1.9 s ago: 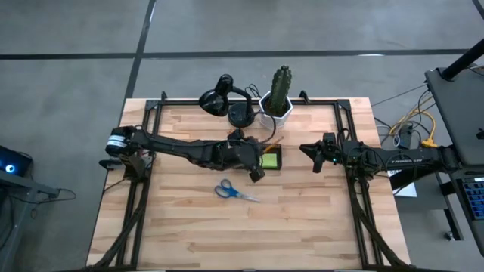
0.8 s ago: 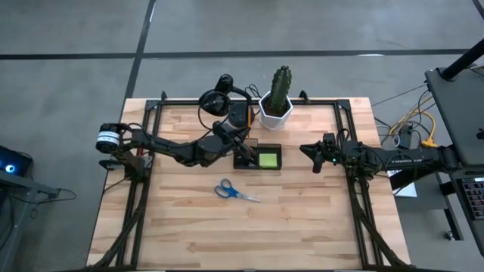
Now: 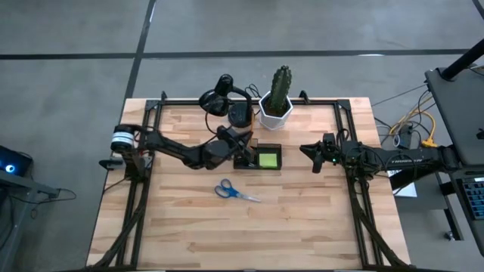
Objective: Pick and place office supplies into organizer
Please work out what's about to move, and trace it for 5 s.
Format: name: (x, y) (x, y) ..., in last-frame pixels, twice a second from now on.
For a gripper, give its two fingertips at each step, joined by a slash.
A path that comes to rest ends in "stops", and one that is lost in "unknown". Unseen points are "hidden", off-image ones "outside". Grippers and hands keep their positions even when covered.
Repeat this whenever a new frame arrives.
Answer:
orange pencil: (252, 126) (253, 134) (252, 136) (252, 137) (254, 137) stops
robot's left gripper: (252, 131)/(253, 131) (253, 134)/(254, 135) (254, 136)/(254, 137) (254, 136)/(254, 136) (257, 135)/(257, 136) (258, 135)/(258, 135) (264, 141)/(264, 142) (256, 128)/(260, 135) (252, 138)/(254, 147) (237, 157)/(239, 166) (228, 162)/(229, 169)

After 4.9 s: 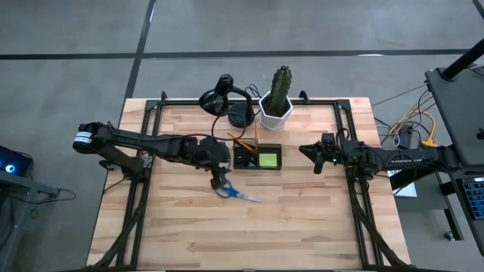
robot's left gripper: (228, 161)/(231, 169) (221, 153)/(221, 154) (205, 148)/(205, 148) (185, 142)/(185, 142) (170, 137)/(170, 137) (163, 136)/(163, 136) stops
robot's right gripper: (298, 149)/(299, 148) (299, 147)/(300, 144) (291, 142)/(292, 138) (263, 154)/(264, 149) (236, 175)/(238, 167) (219, 189)/(222, 180) (219, 194)/(222, 186) (222, 190)/(225, 182) (221, 190)/(224, 182) (222, 193)/(225, 185) (224, 193)/(226, 187)

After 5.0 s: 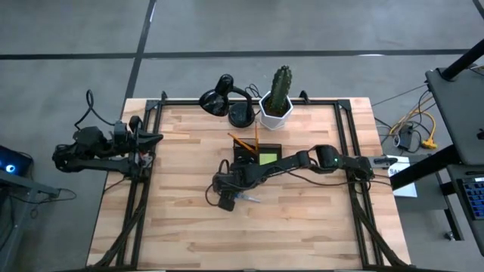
blue-handled scissors: (234, 193) (237, 191) (237, 193) (234, 193) (235, 169) (237, 130) (234, 124) (240, 125) (247, 126) (252, 131) (256, 134)
robot's right gripper: (224, 193)/(226, 187) (229, 194)/(230, 191) (226, 193)/(227, 191) (224, 194)/(225, 191) (217, 180)/(219, 178) (220, 141)/(222, 138) (225, 122)/(227, 120) (233, 117)/(236, 116) (242, 116)/(245, 116) (249, 121)/(253, 121) (253, 123)/(257, 123)

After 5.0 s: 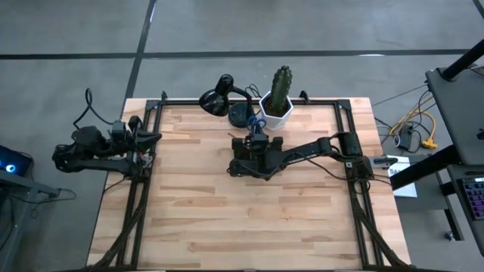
blue-handled scissors: (256, 134) (255, 136) (254, 138) (251, 139) (245, 140) (240, 141) stops
robot's left gripper: (164, 136)/(164, 136) (164, 136)/(164, 136) (164, 136)/(164, 136) (164, 136)/(164, 136) (164, 136)/(164, 136) (164, 136)/(164, 136) (157, 129)/(157, 129) (159, 132)/(159, 132) (169, 129)/(169, 129) (180, 135)/(180, 135) (188, 150)/(188, 150)
robot's right gripper: (253, 123)/(257, 123) (254, 125)/(258, 125) (253, 128)/(256, 128) (250, 130)/(257, 129) (236, 133)/(244, 131) (214, 168)/(218, 161) (247, 167)/(247, 165) (297, 155)/(297, 155) (310, 152)/(310, 152) (307, 159)/(307, 159) (307, 158)/(307, 158)

